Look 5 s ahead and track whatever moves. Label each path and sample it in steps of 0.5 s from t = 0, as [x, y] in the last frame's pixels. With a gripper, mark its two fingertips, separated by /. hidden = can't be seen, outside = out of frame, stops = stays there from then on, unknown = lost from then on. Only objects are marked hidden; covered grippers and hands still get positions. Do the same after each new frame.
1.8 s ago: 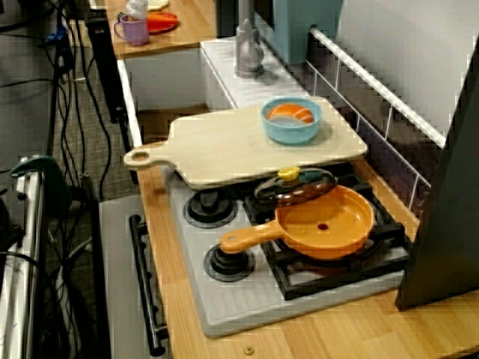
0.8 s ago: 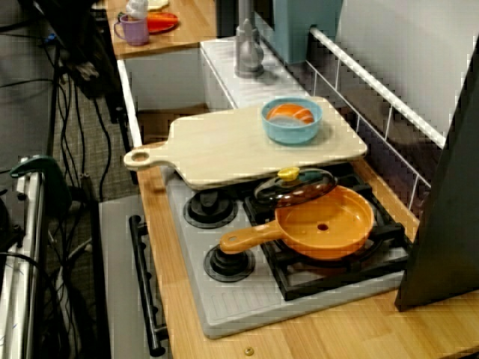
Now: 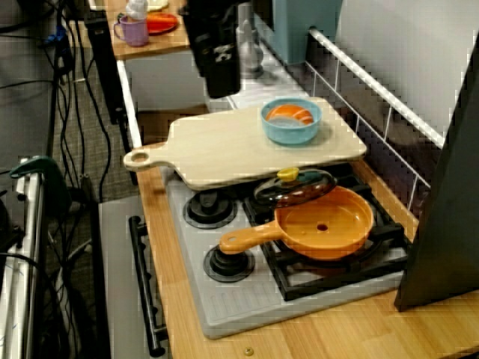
dark glass lid with yellow knob: [296, 187] [296, 187] [296, 187] [296, 187] [296, 187] [296, 187] [296, 187] [296, 187] [296, 187] [299, 190] [304, 194]
orange frying pan: [315, 224] [315, 224] [315, 224] [315, 224] [315, 224] [315, 224] [315, 224] [315, 224] [315, 224] [319, 225] [326, 227]
black robot gripper: [228, 95]/[216, 94] [249, 97]/[230, 97] [270, 101]/[246, 102] [275, 107]/[251, 109] [278, 110]/[255, 114] [279, 111]/[257, 115] [280, 112]/[258, 117] [278, 126]/[257, 131] [275, 149]/[253, 153] [286, 165]/[263, 169] [307, 176]/[283, 182]

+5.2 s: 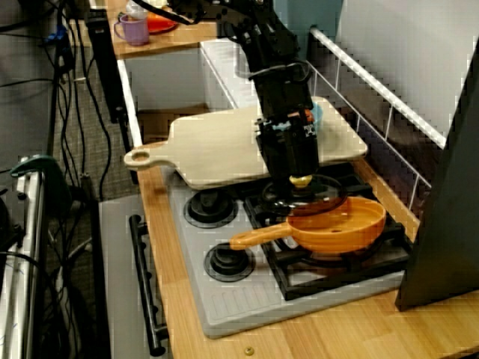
dark glass lid with yellow knob: [305, 194] [306, 195] [309, 195] [309, 195] [308, 195] [308, 195] [308, 195] [313, 194] [322, 193] [311, 193] [296, 168]
black robot gripper: [309, 176]/[285, 182] [305, 177]/[293, 179] [305, 181]/[287, 190] [309, 180]/[287, 184] [313, 179]/[287, 177] [320, 176]/[292, 176] [320, 185]/[293, 185] [323, 188]/[298, 188] [323, 187]/[308, 188] [312, 184]/[300, 185] [300, 158]/[287, 158]

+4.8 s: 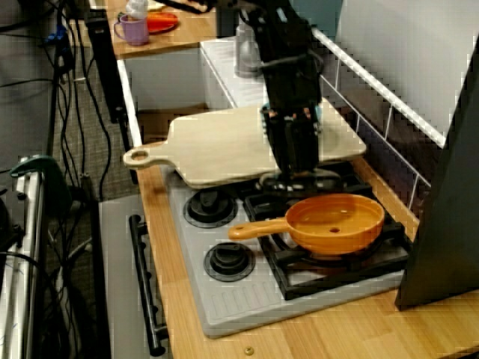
dark glass lid with yellow knob: [299, 182] [291, 147] [270, 125] [248, 114] [229, 117] [219, 126] [215, 133] stops
black robot gripper: [305, 172]/[292, 172] [293, 136]/[280, 137] [270, 113]/[258, 115] [248, 103]/[237, 105] [229, 106]/[218, 107] [220, 114]/[207, 112] [219, 117]/[201, 113] [245, 113]/[234, 107] [259, 118]/[252, 110] [255, 138]/[248, 126] [251, 157]/[245, 142]

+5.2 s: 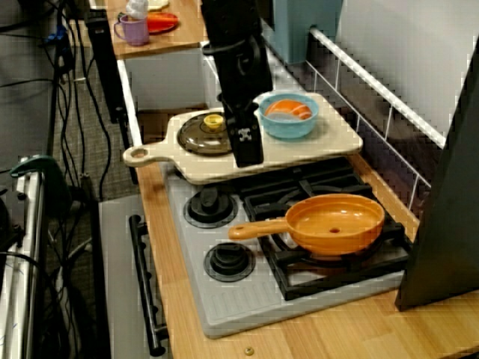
orange frying pan: [324, 225] [324, 225] [324, 225] [324, 225] [324, 225] [324, 225] [326, 224] [324, 224] [317, 198] [313, 191] [311, 178]
black robot gripper: [250, 165]/[243, 149] [257, 194]/[249, 178] [264, 210]/[254, 195] [265, 223]/[255, 207] [263, 232]/[254, 215] [255, 248]/[248, 229] [256, 257]/[249, 239] [253, 257]/[248, 243] [246, 228]/[242, 217] [241, 219]/[238, 208] [237, 205]/[234, 194]

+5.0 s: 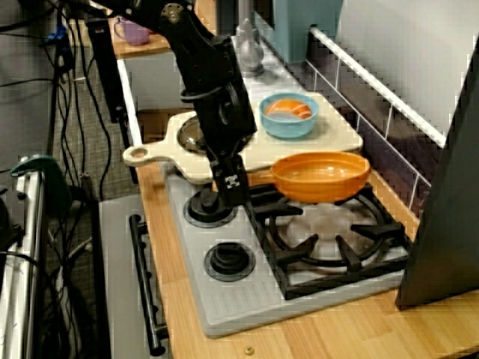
orange frying pan: [311, 178] [310, 171] [311, 167] [312, 164] [312, 162] [313, 155] [315, 137] [316, 126] [315, 118] [314, 111] [311, 96]
black robot gripper: [237, 205]/[234, 194] [229, 196]/[233, 187] [225, 192]/[234, 185] [226, 187]/[235, 180] [226, 182]/[236, 175] [226, 173]/[237, 167] [228, 155]/[239, 149] [231, 146]/[241, 140] [229, 137]/[239, 131] [226, 128]/[237, 122] [222, 115]/[234, 110]

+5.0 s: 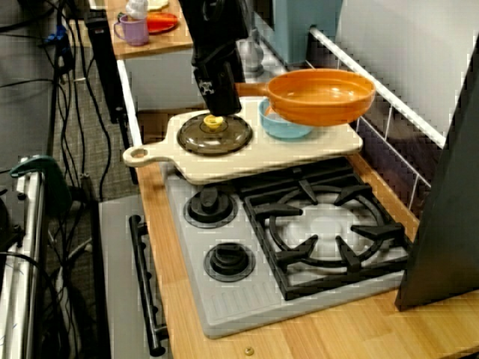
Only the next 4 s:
orange frying pan: [311, 96] [308, 80] [305, 70] [305, 60] [303, 57] [300, 55] [299, 51] [298, 47] [297, 42]
black robot gripper: [222, 115]/[234, 110] [217, 101]/[229, 95] [214, 91]/[226, 85] [213, 82]/[225, 76] [212, 79]/[224, 73] [209, 77]/[221, 71] [208, 73]/[220, 67] [208, 68]/[220, 62] [207, 64]/[219, 58]

